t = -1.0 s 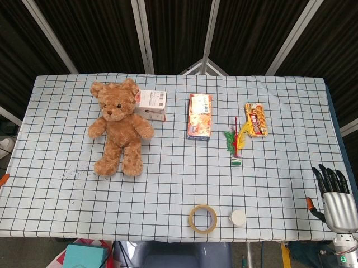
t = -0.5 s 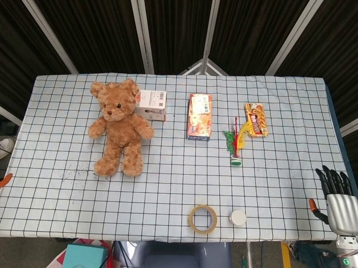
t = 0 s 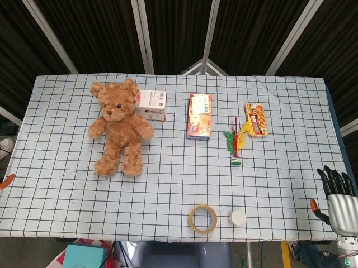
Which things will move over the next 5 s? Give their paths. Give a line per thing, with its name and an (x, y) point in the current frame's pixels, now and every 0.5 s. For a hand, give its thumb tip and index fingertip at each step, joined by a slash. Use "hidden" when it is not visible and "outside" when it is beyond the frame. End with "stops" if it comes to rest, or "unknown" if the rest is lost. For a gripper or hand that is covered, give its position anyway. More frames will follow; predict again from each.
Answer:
left robot hand: outside outside (51, 157)/(37, 132) (84, 142)/(74, 119) (102, 138)/(92, 119) (105, 136)/(97, 121) (103, 132)/(97, 121) (101, 127)/(98, 119) (101, 127)/(98, 119) (100, 125)/(97, 118) (103, 129)/(99, 122)

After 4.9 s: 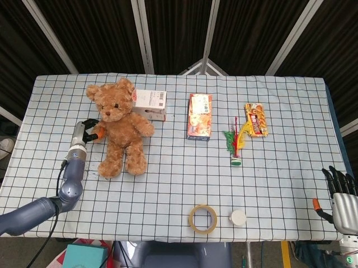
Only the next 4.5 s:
left robot hand: (103, 129)/(99, 122) (102, 129)/(99, 122) (103, 128)/(100, 121) (105, 127)/(102, 119) (105, 126)/(103, 118) (107, 128)/(101, 116) (103, 133)/(93, 113) (75, 144)/(66, 120) (44, 159)/(32, 132) outside

